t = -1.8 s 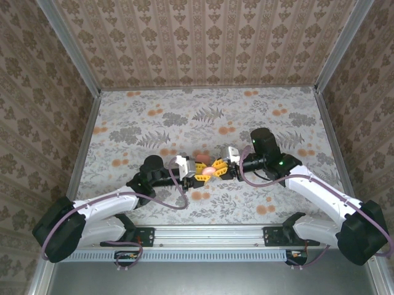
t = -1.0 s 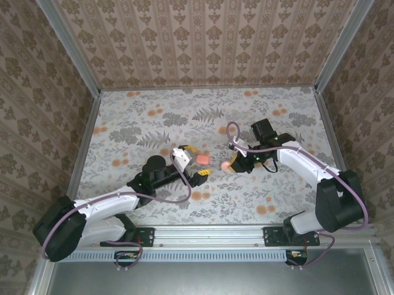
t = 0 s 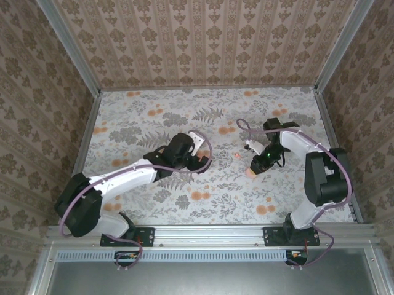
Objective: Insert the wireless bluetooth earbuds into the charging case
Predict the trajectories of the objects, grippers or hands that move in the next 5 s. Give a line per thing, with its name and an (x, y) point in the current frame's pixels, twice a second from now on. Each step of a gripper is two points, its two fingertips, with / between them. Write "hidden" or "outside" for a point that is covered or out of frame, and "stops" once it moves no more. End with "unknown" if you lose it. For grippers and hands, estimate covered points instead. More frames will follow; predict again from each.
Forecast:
robot's left gripper: (192, 150)/(208, 160) (193, 150)/(211, 158) (193, 155)/(211, 160) (190, 150)/(211, 154) (188, 155)/(210, 156) (192, 154)/(212, 158) (191, 158)/(209, 162) (193, 159)/(208, 163) (195, 160)/(207, 162) (192, 160)/(204, 162) (191, 158)/(201, 162)
robot's right gripper: (253, 172)/(255, 171) (256, 173)/(258, 172) (256, 166)/(262, 163) (249, 145)/(259, 142) (249, 149)/(260, 147) (250, 151)/(260, 149) (249, 150)/(259, 148) (248, 152)/(258, 149) (248, 152)/(258, 149) (246, 151)/(256, 150) (240, 150)/(248, 151)

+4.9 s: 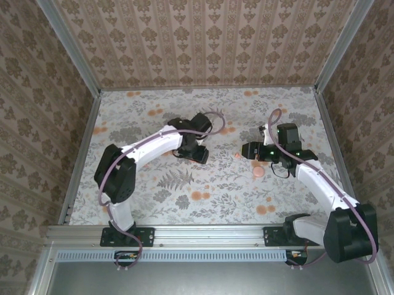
salmon pink charging case: (195, 159) (201, 161) (207, 163) (211, 164) (212, 165) (214, 162) (219, 155) (217, 166) (213, 173) (209, 177) (209, 178)
robot's left gripper: (191, 157)/(202, 161) (197, 159)/(205, 167) (205, 160)/(211, 169) (208, 160)/(213, 169) (208, 159)/(214, 169) (205, 153)/(215, 170) (199, 150)/(209, 167) (203, 159)/(206, 175) (205, 169)/(205, 182) (206, 176)/(205, 184) (207, 177)/(207, 181)
robot's right gripper: (241, 150)/(250, 150) (234, 151)/(241, 153) (219, 158)/(225, 160) (213, 160)/(219, 162) (210, 161)/(213, 163) (211, 162)/(213, 163) (220, 157)/(221, 155) (221, 169)/(221, 166) (215, 180)/(214, 177) (212, 181)/(211, 178) (213, 181)/(211, 174)

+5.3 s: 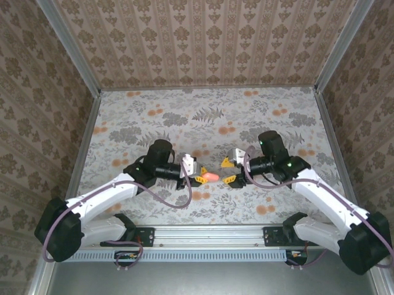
salmon pink charging case: (211, 177) (212, 172) (213, 168) (213, 169) (213, 170) (213, 169) (212, 166) (207, 164) (204, 166) stops
robot's left gripper: (207, 176)/(207, 180) (209, 172)/(209, 176) (210, 168)/(210, 172) (210, 168)/(210, 176) (210, 170)/(210, 175) (210, 171)/(210, 175) (210, 170)/(210, 174) (203, 169)/(204, 172) (200, 170)/(201, 173) stops
robot's right gripper: (222, 180)/(221, 167) (219, 177)/(219, 162) (216, 172)/(215, 164) (216, 169)/(215, 164) (216, 171)/(216, 168) (216, 171)/(215, 163) (219, 159)/(219, 150) (223, 149)/(229, 142) (234, 151)/(240, 146) (234, 155)/(240, 149) (233, 158)/(239, 152)

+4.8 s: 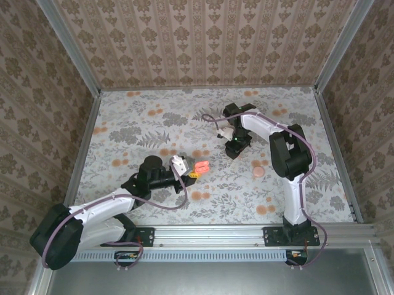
salmon pink charging case: (201, 167) (201, 167) (201, 167) (201, 167) (204, 164) (208, 160) (210, 155) stops
robot's left gripper: (198, 171)/(199, 174) (198, 171)/(199, 174) (198, 172)/(199, 175) (198, 171)/(199, 174) (200, 168)/(202, 171) (205, 164)/(207, 167) (208, 160)/(210, 162) stops
robot's right gripper: (233, 157)/(239, 151) (233, 158)/(238, 153) (235, 157)/(239, 153) (237, 157)/(239, 154) (239, 154)/(242, 152) (231, 151)/(234, 150) (221, 149)/(224, 148) (215, 150)/(218, 149) (214, 152)/(217, 151) (217, 149)/(220, 147) (218, 150)/(221, 149)

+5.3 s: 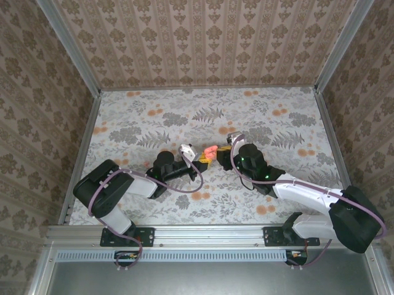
salmon pink charging case: (211, 152) (211, 152) (211, 152) (211, 152) (211, 152) (211, 152) (211, 152) (210, 151) (209, 152) (205, 150) (178, 150)
pink earbud: (215, 150) (215, 150) (214, 150) (213, 151) (212, 151) (212, 151) (211, 151) (210, 153) (209, 153) (207, 152) (181, 150)
robot's left gripper: (209, 157)/(211, 160) (209, 157)/(211, 160) (209, 157)/(211, 160) (210, 158)/(211, 160) (210, 158)/(211, 160) (209, 157)/(211, 160) (209, 157)/(211, 159) (209, 156)/(211, 159) (209, 157)/(210, 159) (205, 157)/(207, 159) (176, 144)/(178, 146)

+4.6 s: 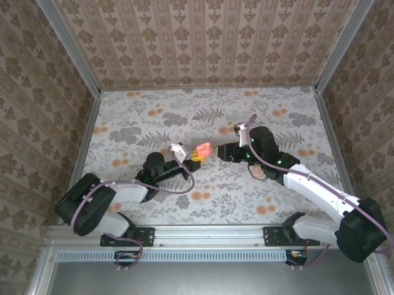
salmon pink charging case: (204, 150) (171, 149) (139, 149) (125, 149) (125, 148) (125, 148) (131, 149) (136, 149) (143, 150) (150, 151) (157, 152)
pink earbud: (207, 151) (174, 150) (141, 149) (128, 149) (127, 148) (128, 148) (133, 149) (138, 150) (145, 150) (152, 151) (159, 152)
pink earbud: hidden hidden (146, 164) hidden hidden hidden hidden hidden hidden hidden (208, 180)
robot's left gripper: (202, 155)/(203, 157) (165, 142)/(168, 143) (131, 152)/(134, 151) (127, 154)/(130, 153) (126, 154)/(129, 153) (126, 154)/(129, 153) (126, 154)/(128, 153) (129, 154)/(132, 153) (148, 156)/(150, 155) (157, 158)/(160, 158) (158, 158)/(161, 158)
robot's right gripper: (217, 149)/(226, 147) (204, 151)/(214, 149) (165, 152)/(175, 150) (144, 155)/(152, 153) (140, 162)/(148, 159) (141, 163)/(147, 160) (145, 162)/(149, 160) (167, 169)/(170, 167) (199, 175)/(203, 173) (205, 172)/(213, 170) (204, 174)/(212, 172)

